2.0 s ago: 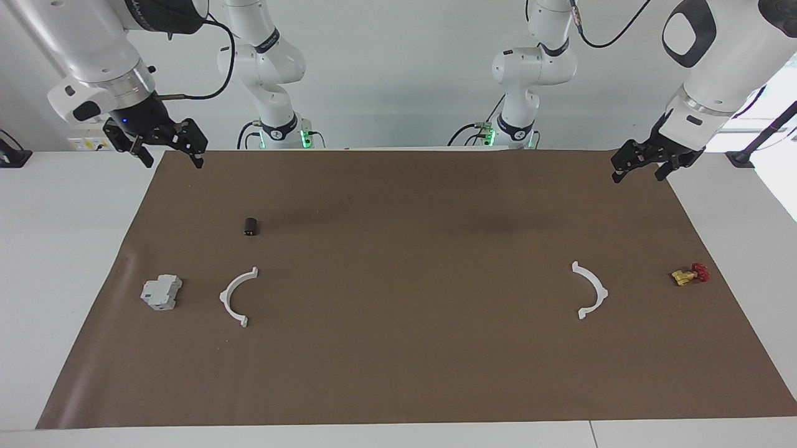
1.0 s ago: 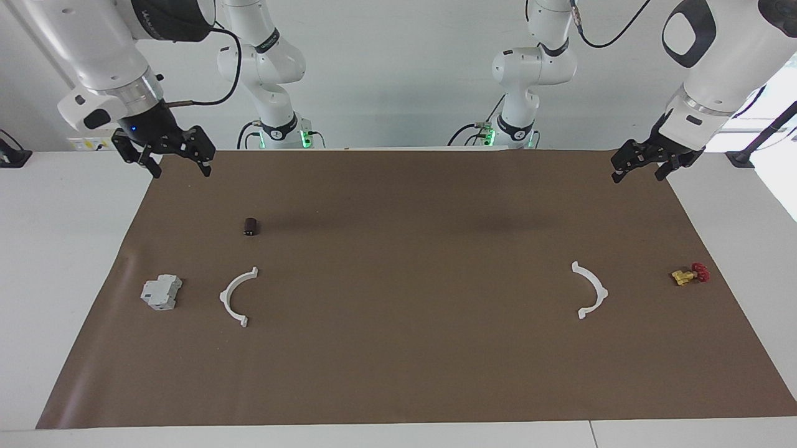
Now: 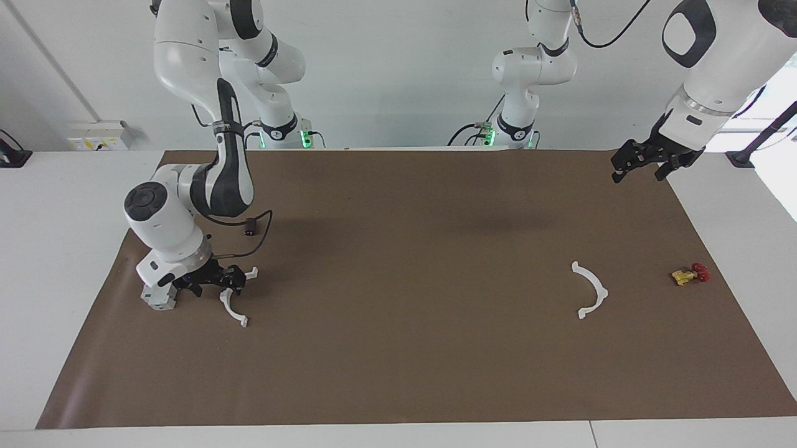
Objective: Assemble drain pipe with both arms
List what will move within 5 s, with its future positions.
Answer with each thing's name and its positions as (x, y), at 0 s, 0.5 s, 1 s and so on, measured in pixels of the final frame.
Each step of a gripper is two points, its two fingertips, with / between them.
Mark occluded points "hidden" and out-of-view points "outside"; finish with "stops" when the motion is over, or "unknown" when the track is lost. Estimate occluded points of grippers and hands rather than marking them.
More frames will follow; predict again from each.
white half-ring pipe clamp: (237, 296) (237, 296) (237, 296) (253, 294) (346, 280) (384, 277) stops
white half-ring pipe clamp: (592, 290) (592, 290) (592, 290) (592, 290) (592, 290) (592, 290) (592, 290) (590, 291) (588, 291) (561, 288) (508, 284)
robot's left gripper: (618, 179)/(659, 177) (617, 179)/(658, 177) (616, 179)/(656, 177) (621, 209)/(659, 206) (603, 262)/(640, 261) (587, 286)/(623, 288) (587, 290)/(620, 293) (594, 294)/(608, 296) (599, 296)/(607, 297) (581, 292)/(590, 293) (498, 284)/(506, 284)
robot's right gripper: (200, 293)/(236, 292) (207, 297)/(234, 295) (215, 298)/(231, 297) (234, 298)/(243, 297) (356, 276)/(364, 276) (368, 281)/(375, 281) (372, 277)/(380, 277) (369, 279)/(385, 277) (332, 274)/(371, 273) (215, 188)/(261, 191) (183, 158)/(228, 160)

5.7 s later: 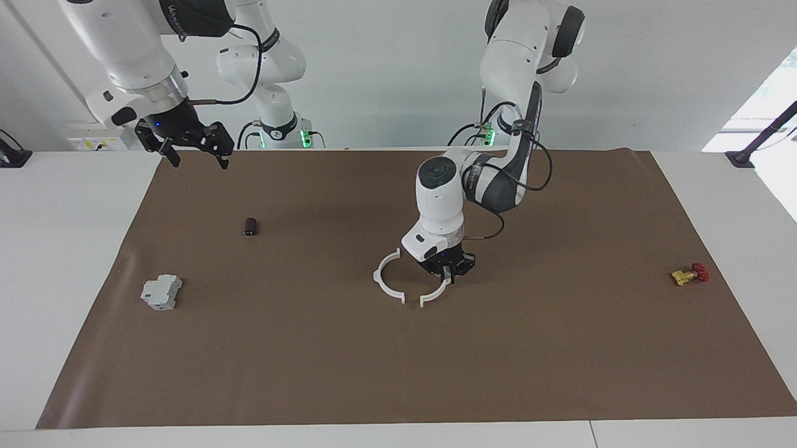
white half-ring pipe clamp: (436, 279) (430, 278) (424, 277) (418, 276) stops
robot's left gripper: (444, 281)/(452, 282) (432, 280)/(439, 280) (429, 279)/(436, 279) (426, 278)/(434, 279) (424, 278)/(432, 278) (424, 278)/(431, 278) (424, 278)/(431, 278) (423, 279)/(430, 279) (423, 279)/(430, 279) (412, 276)/(441, 277) (460, 264)/(497, 261)

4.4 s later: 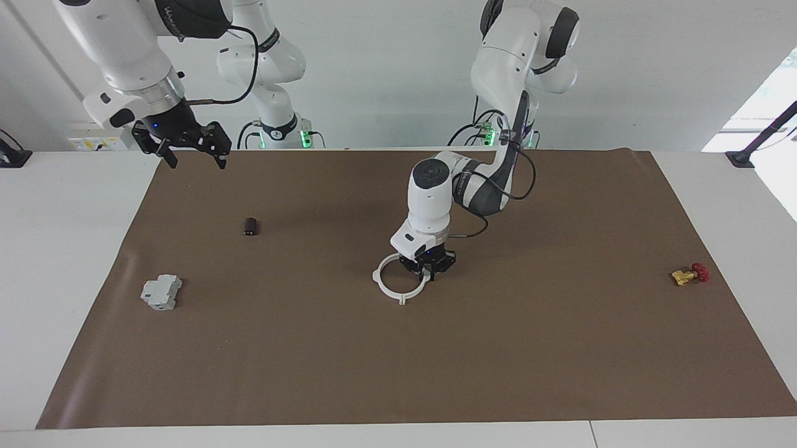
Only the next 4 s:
robot's left gripper: (414, 277)/(439, 277) (444, 269)/(480, 267) (528, 239)/(566, 237) (585, 210)/(624, 210) (610, 190)/(652, 188) (617, 186)/(658, 183) (631, 184)/(672, 181) stops

